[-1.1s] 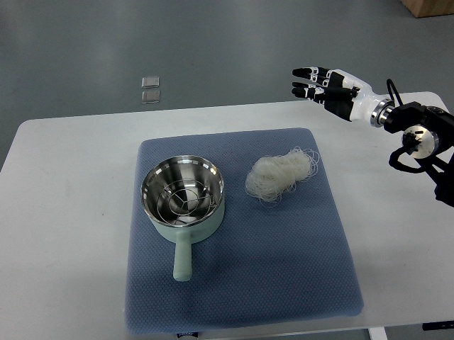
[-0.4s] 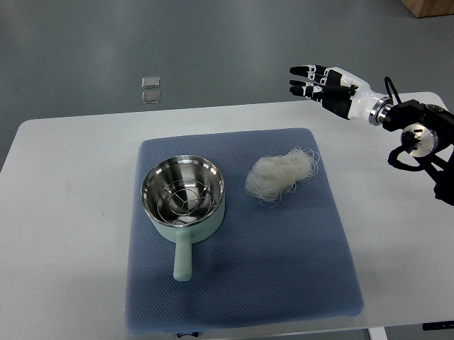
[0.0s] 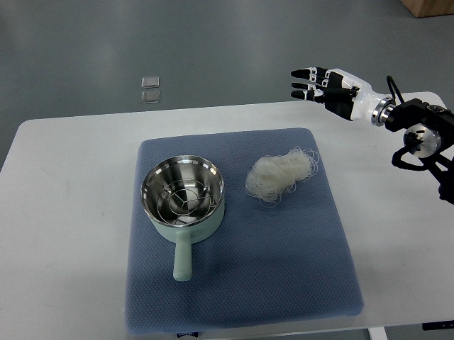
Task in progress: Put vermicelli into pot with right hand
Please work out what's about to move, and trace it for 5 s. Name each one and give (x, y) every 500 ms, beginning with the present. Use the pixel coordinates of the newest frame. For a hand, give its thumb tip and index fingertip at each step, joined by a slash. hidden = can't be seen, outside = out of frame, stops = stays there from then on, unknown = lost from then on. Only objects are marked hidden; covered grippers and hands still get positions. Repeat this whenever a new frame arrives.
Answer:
white vermicelli bundle: (280, 174) (280, 174) (280, 174) (280, 174) (279, 175) (276, 171) (274, 154) (262, 140) (211, 141) (187, 163) (184, 194)
right robot hand: (292, 94)/(292, 74) (277, 114)/(272, 88) (283, 145)/(274, 118) (282, 174)/(269, 150) (278, 185)/(263, 161) (280, 182)/(267, 157) (277, 156)/(268, 136) (264, 136)/(259, 118) (214, 135)/(205, 115) (199, 143)/(185, 117) (216, 149)/(200, 118)

